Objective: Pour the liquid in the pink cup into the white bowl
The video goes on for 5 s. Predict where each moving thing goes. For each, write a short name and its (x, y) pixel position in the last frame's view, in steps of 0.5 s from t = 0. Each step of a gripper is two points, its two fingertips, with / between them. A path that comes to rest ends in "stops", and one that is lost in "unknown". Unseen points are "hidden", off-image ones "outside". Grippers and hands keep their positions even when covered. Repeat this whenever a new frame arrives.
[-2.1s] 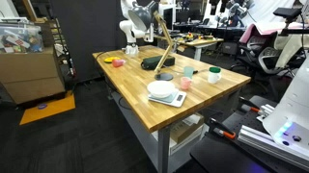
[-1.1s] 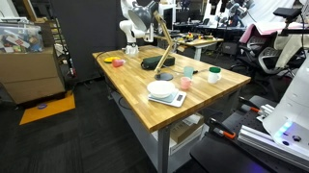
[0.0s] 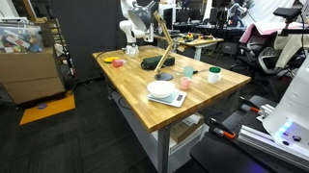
gripper: (220, 33)/(213, 34) (218, 35)/(212, 37) (216, 38)/(210, 40) (205, 52)/(199, 55) (202, 54)/(197, 57) (199, 60)/(193, 63) (196, 70)/(190, 73) (197, 75)/(191, 78) (197, 75)/(191, 79) (196, 80)/(190, 84) (193, 82)/(189, 84)

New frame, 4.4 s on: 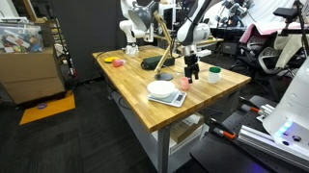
pink cup: (185, 83) (185, 83) (184, 83) (183, 80) (182, 78) (181, 75) (180, 74) (179, 73) (178, 72) stops
gripper: (196, 79)/(191, 83) (193, 81)/(189, 84) (192, 83)/(191, 84) (194, 82)/(193, 83) (196, 73)/(195, 74) (188, 73)/(188, 74) (186, 72)/(186, 74) (186, 72)/(186, 73) (185, 66)/(185, 68) (182, 67)/(183, 68) (180, 65)/(181, 66)

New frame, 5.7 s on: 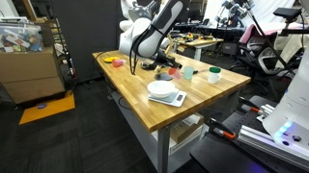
pink cup: (175, 74) (172, 75) (168, 68) (168, 65) (167, 63) (166, 61) (166, 61) (166, 61) (168, 62) (172, 68) (178, 74)
gripper: (179, 66)/(180, 67) (174, 67)/(176, 67) (168, 60)/(170, 60) (165, 57)/(167, 57) (163, 55)/(165, 55) (161, 53)/(163, 53) (161, 53)/(163, 52) (161, 53)/(163, 52) (163, 53)/(165, 53) (171, 59)/(172, 59) (181, 67)/(182, 67)

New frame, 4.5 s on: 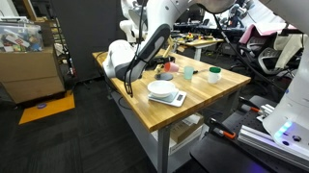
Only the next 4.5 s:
pink cup: (171, 67) (178, 73) (185, 78) (192, 83) (196, 86) (196, 89) (195, 90) stops
gripper: (171, 59)/(172, 59) (180, 66)/(181, 66) (191, 73)/(192, 73) (197, 78)/(198, 80) (205, 85)/(204, 87) (203, 89)/(202, 90) (201, 92)/(199, 94) (201, 89)/(195, 96) (200, 85)/(192, 96) (200, 84)/(192, 95)

